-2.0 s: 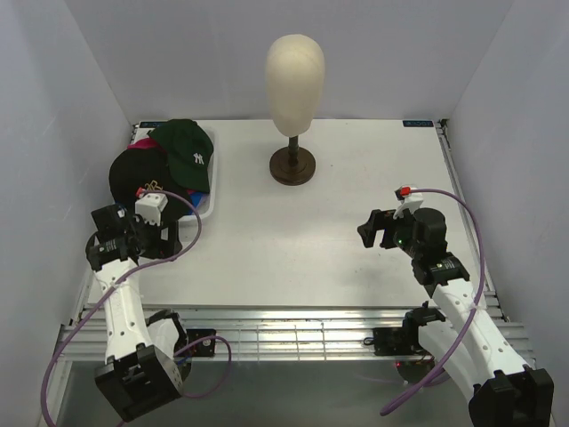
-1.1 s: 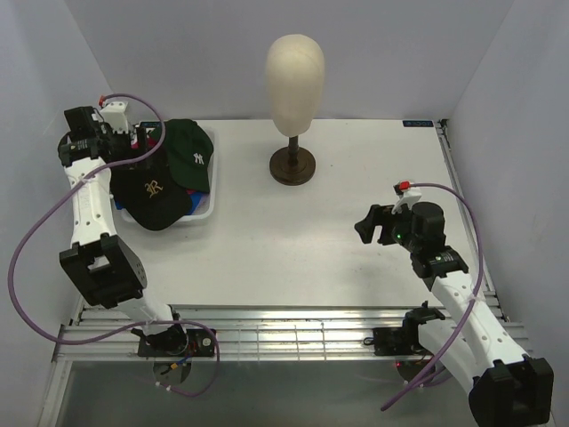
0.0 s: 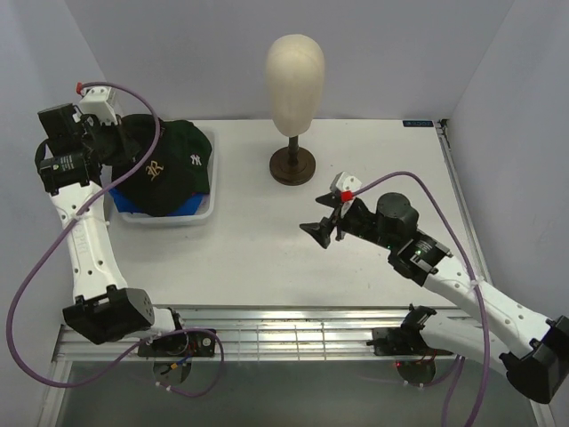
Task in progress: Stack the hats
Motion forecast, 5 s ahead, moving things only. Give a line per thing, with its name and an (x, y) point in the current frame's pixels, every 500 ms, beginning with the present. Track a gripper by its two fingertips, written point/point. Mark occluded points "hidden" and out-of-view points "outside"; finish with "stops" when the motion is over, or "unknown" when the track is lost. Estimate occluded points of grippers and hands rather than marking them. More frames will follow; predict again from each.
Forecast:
black cap with gold R: (153, 166) (178, 160) (181, 176) (196, 197) (296, 185) (387, 84) (338, 18) (295, 42) (294, 54) (293, 63) (293, 64)
robot's left gripper: (138, 146)/(138, 146) (155, 138)/(155, 138) (165, 154)/(165, 154) (157, 164)/(177, 162) (148, 157)/(175, 157) (148, 157)/(175, 158) (152, 165)/(178, 165) (152, 166)/(178, 167) stops
robot's right gripper: (299, 224)/(314, 200) (237, 219)/(244, 195) (213, 189)/(217, 175) (225, 201)/(225, 200) (329, 198)/(330, 197) (405, 96)/(406, 95) (345, 29)/(346, 28) (304, 68)/(304, 67) (309, 77)/(309, 76) (304, 89)/(305, 88) (304, 91)/(305, 91)

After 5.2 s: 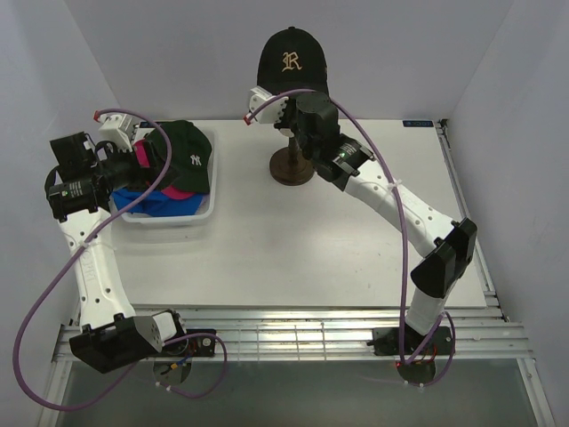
green NY cap: (181, 155) (181, 155) (181, 155) (181, 155) (182, 155) (182, 155) (185, 154) (188, 137) (196, 136) (223, 158) (268, 189)
robot's left gripper: (154, 171)/(180, 172) (153, 171)/(179, 172) (154, 173)/(179, 173) (155, 181)/(178, 180) (158, 165)/(173, 161) (162, 153)/(173, 148) (173, 147)/(173, 147) (169, 121)/(169, 121) (176, 125)/(176, 125) (180, 135)/(180, 135) (187, 157)/(191, 151)
robot's right gripper: (303, 89)/(303, 88) (303, 90)/(304, 85) (295, 107)/(307, 76) (308, 130)/(327, 98) (317, 165)/(337, 135) (311, 177)/(329, 146) (296, 192)/(311, 160) (254, 224)/(267, 188) (223, 211)/(237, 183) (233, 179)/(233, 178) (258, 181)/(258, 181)

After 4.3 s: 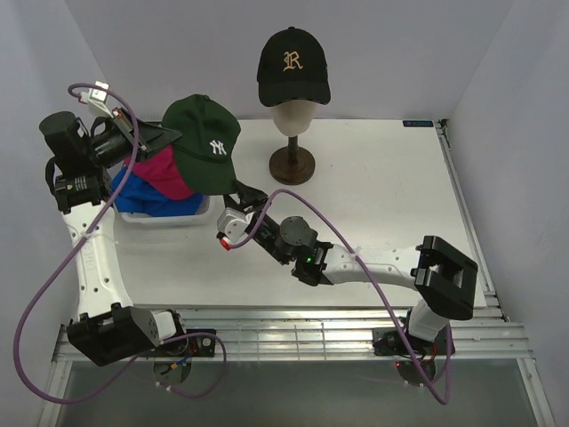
green NY cap: (203, 143) (247, 174) (292, 205) (368, 157) (380, 30) (310, 4) (288, 8) (301, 4) (293, 4) (288, 14) (290, 28)
robot's left gripper: (180, 133)/(180, 133) (184, 144)/(184, 144) (174, 160)/(187, 150) (165, 152)/(182, 145) (164, 152)/(181, 145) (165, 157)/(182, 149) (165, 157)/(181, 150) (165, 159)/(181, 152) stops
robot's right gripper: (224, 193)/(232, 180) (244, 177)/(244, 176) (305, 200)/(305, 200) (421, 158)/(421, 158) (398, 36)/(399, 36) (325, 19)/(325, 19) (300, 31)/(300, 31) (311, 26)/(311, 26) (308, 12)/(308, 12) (300, 40)/(300, 40) (309, 45)/(309, 45)

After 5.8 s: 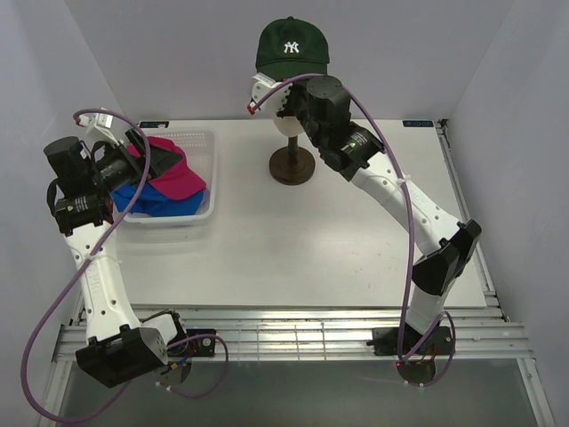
green NY cap: (293, 51) (293, 52) (293, 54) (293, 56) (293, 58) (293, 62) stops
pink cap: (165, 168) (165, 168) (165, 168) (165, 168) (165, 168) (165, 168) (165, 168) (165, 168) (169, 167) (169, 160) (170, 149)
robot's left gripper: (164, 162)/(180, 154) (165, 164)/(181, 156) (166, 164)/(181, 156) (166, 166)/(181, 158) (167, 167)/(181, 159) (167, 167)/(181, 160) (158, 167)/(176, 161) (130, 179)/(157, 173) (139, 167)/(160, 162) (155, 160)/(155, 160) (154, 133)/(154, 133)
robot's right gripper: (302, 73)/(302, 73) (300, 80)/(305, 67) (299, 92)/(309, 67) (305, 47)/(316, 35) (294, 64)/(299, 61) (296, 84)/(300, 81) (308, 78)/(326, 64) (330, 154)/(353, 136) (324, 183)/(345, 165) (320, 189)/(339, 170) (288, 221)/(302, 191)

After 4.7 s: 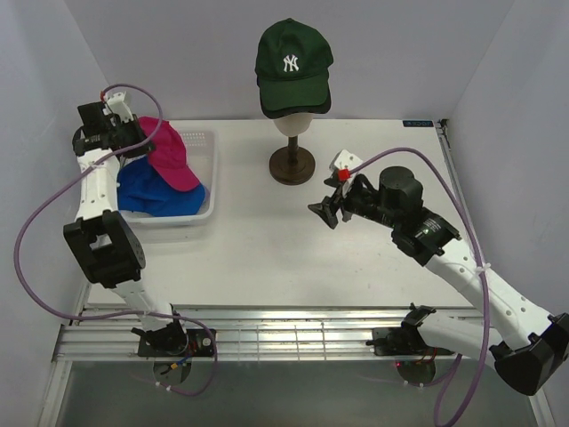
pink cap: (166, 153) (173, 147) (196, 162) (223, 183) (257, 188) (317, 134) (377, 80) (379, 21) (305, 5) (286, 20) (289, 30)
robot's left gripper: (154, 146)/(154, 146) (158, 127)/(158, 127) (173, 137)/(173, 137) (176, 144)/(176, 144) (161, 164)/(179, 154) (158, 161)/(177, 153) (158, 159)/(177, 151) (159, 159)/(178, 152) (162, 162)/(180, 155) stops
robot's right gripper: (308, 205)/(323, 182) (264, 227)/(276, 194) (217, 217)/(233, 186) (221, 184)/(221, 184) (297, 213)/(298, 213) (384, 214)/(384, 214) (411, 101)/(411, 101) (390, 31)/(390, 31) (331, 18)/(331, 18) (306, 42)/(306, 42) (307, 55)/(307, 55)

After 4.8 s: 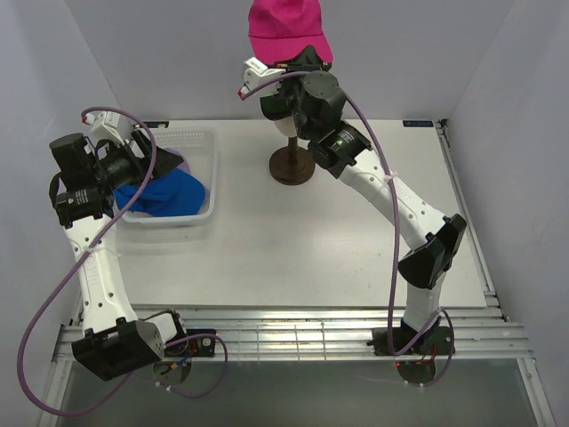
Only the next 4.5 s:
pink cap: (288, 28) (291, 35) (294, 42) (295, 46) (294, 49) (294, 52) stops
robot's left gripper: (163, 164)/(181, 158) (163, 164)/(181, 158) (167, 167)/(184, 161) (169, 154)/(186, 149) (186, 138)/(203, 136) (185, 138)/(203, 136) (185, 138)/(203, 136) (217, 116)/(232, 119) (241, 127)/(253, 133) (249, 134)/(266, 155)
robot's right gripper: (308, 47)/(308, 47) (307, 62)/(307, 62) (310, 72)/(310, 72) (312, 73)/(312, 73) (310, 84)/(312, 73) (303, 96)/(309, 66) (299, 91)/(322, 56) (359, 76)/(374, 76) (350, 87)/(355, 91) (341, 83)/(345, 87)

